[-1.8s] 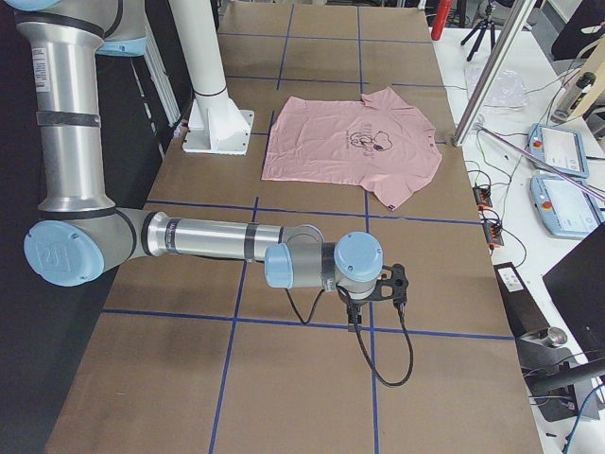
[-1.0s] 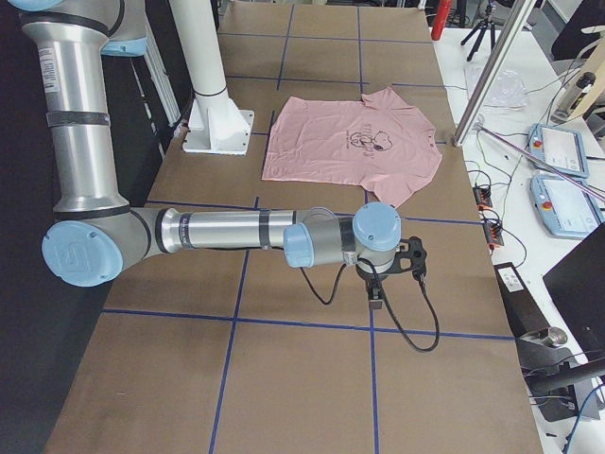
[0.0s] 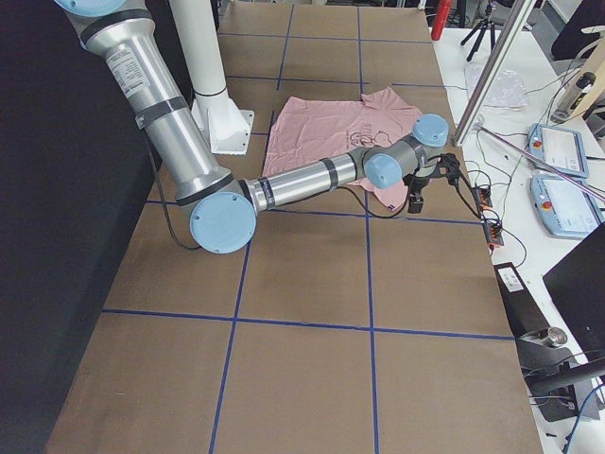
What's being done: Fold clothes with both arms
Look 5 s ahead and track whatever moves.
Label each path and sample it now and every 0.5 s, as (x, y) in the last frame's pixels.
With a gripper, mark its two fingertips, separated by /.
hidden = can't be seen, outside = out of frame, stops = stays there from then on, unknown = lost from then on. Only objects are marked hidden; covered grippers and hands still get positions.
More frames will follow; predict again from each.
robot's left gripper: outside outside/(370, 5) outside/(370, 6) outside/(370, 6) outside/(370, 5) outside/(370, 5) outside/(370, 5) outside/(369, 5) outside/(369, 5) (373, 7)/(371, 13) (372, 46)/(372, 53)
robot's right gripper: (406, 187)/(410, 211) (397, 184)/(398, 205) (392, 198)/(395, 218) (393, 196)/(396, 215) (391, 198)/(394, 215) (392, 204)/(393, 207) (394, 179)/(394, 179) (385, 141)/(385, 142) (385, 134)/(387, 140) (383, 121)/(386, 139) (374, 122)/(374, 141)

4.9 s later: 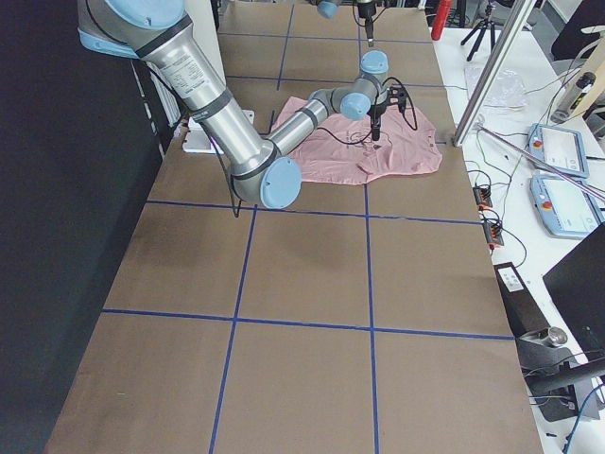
robot's left gripper: (371, 40)/(371, 47) (384, 68)/(386, 78) (388, 80)/(390, 90) (388, 84)/(389, 94) (389, 87)/(389, 94) (390, 90)/(390, 90) (396, 99)/(396, 99) (399, 113)/(399, 113) (395, 112)/(398, 118) (378, 98)/(382, 105) (348, 67)/(349, 75)
robot's right gripper: (375, 121)/(375, 140) (371, 133)/(370, 152) (370, 137)/(370, 156) (370, 138)/(370, 157) (370, 138)/(370, 157) (370, 138)/(369, 157) (369, 140)/(369, 159) (368, 146)/(368, 165) (366, 147)/(367, 165) (355, 143)/(354, 162) (312, 148)/(308, 167)

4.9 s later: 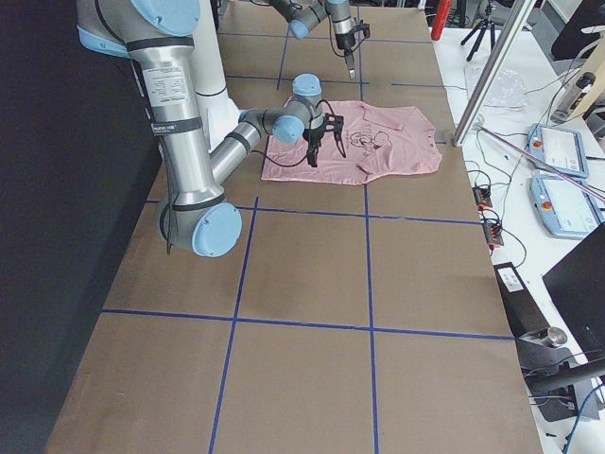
robot's left gripper: (352, 72)/(353, 79) (340, 59)/(340, 66) (340, 59)/(340, 66) (340, 59)/(340, 67) (340, 59)/(340, 67) (340, 59)/(340, 67) (340, 60)/(340, 67) (319, 70)/(323, 77) (284, 89)/(291, 98) (276, 93)/(282, 103) (277, 95)/(283, 105)
robot's right gripper: (318, 147)/(315, 166) (284, 158)/(279, 176) (274, 165)/(269, 183) (268, 167)/(263, 184) (266, 170)/(262, 185) (265, 173)/(263, 180) (265, 176)/(265, 176) (269, 167)/(269, 167) (272, 164)/(272, 164) stops

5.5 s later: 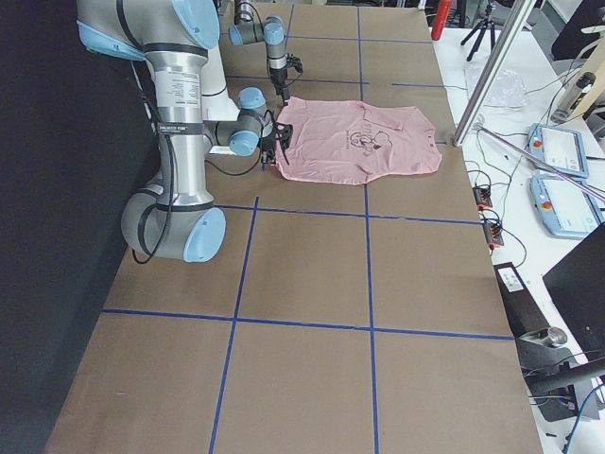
pink printed T-shirt: (352, 142) (352, 142) (352, 142) (352, 142) (351, 141) (351, 140) (344, 139) (336, 138) (337, 139) (345, 140) (354, 141)
robot's left gripper: (279, 96)/(286, 106) (282, 98)/(289, 108) (284, 100)/(290, 110) (284, 101)/(291, 109) (286, 102)/(290, 108) (288, 103)/(288, 104) (286, 98)/(287, 99) (282, 90)/(282, 90) (280, 86)/(280, 86) (295, 86)/(295, 86) (337, 89)/(337, 90)
robot's right gripper: (274, 163)/(274, 163) (274, 163)/(274, 163) (274, 164)/(274, 164) (274, 163)/(274, 164) (274, 163)/(274, 163) (275, 163)/(275, 163) (272, 161)/(272, 161) (248, 147)/(247, 147) (247, 136)/(247, 136) (293, 129)/(293, 130) (337, 145)/(337, 145)

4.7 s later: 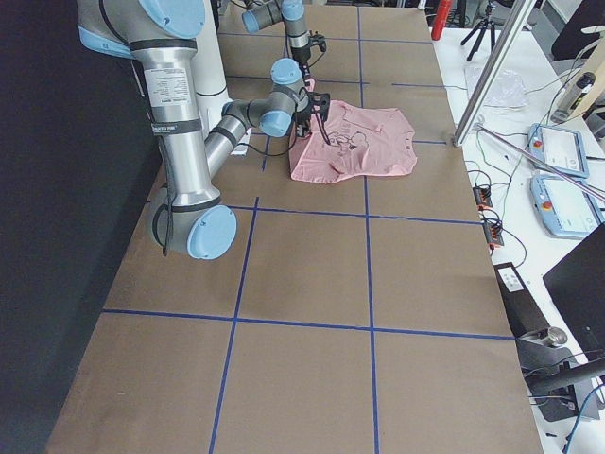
pink printed T-shirt: (347, 140) (358, 141) (367, 142) (371, 141) stops
robot's left gripper: (309, 86)/(309, 87) (348, 91)/(348, 91) (373, 92)/(373, 93) (378, 97)/(378, 97) (379, 98)/(379, 98) (379, 98)/(381, 100) (379, 91)/(386, 101) (379, 91)/(387, 101) (380, 87)/(388, 97) stops
robot's right gripper: (309, 133)/(309, 134) (348, 146)/(348, 147) (383, 152)/(382, 152) (407, 152)/(407, 153) (412, 152)/(412, 152) (410, 159)/(410, 159) (410, 156)/(407, 167) (412, 149)/(406, 169) (369, 152)/(362, 171) (332, 162)/(324, 180) (330, 168)/(323, 185)

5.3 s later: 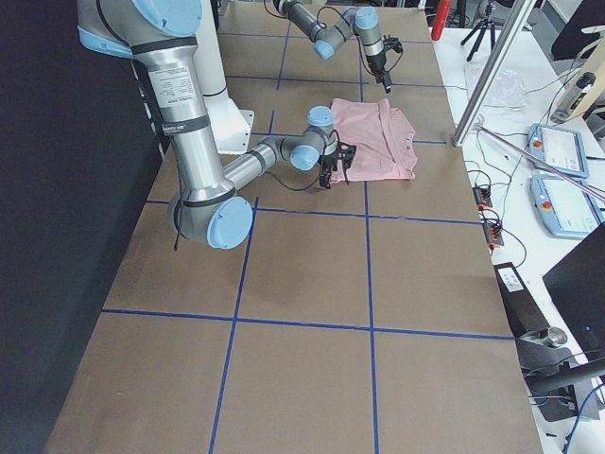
pink printed T-shirt: (372, 141) (372, 141) (372, 141) (361, 147) (340, 155) (315, 164) (297, 171) stops
robot's left gripper: (380, 84)/(388, 93) (379, 84)/(387, 93) (379, 84)/(387, 93) (379, 84)/(387, 93) (378, 82)/(386, 91) (373, 83)/(381, 91) (337, 103)/(346, 112) (313, 115)/(323, 124) (302, 115)/(312, 125) (297, 117)/(306, 126) (300, 123)/(302, 125)
robot's right gripper: (334, 172)/(328, 188) (332, 178)/(329, 184) (329, 177)/(328, 178) (318, 175)/(318, 176) (260, 182)/(259, 182) (230, 165)/(227, 168) (278, 129)/(268, 145) (310, 126)/(301, 145) (318, 123)/(310, 142) stops

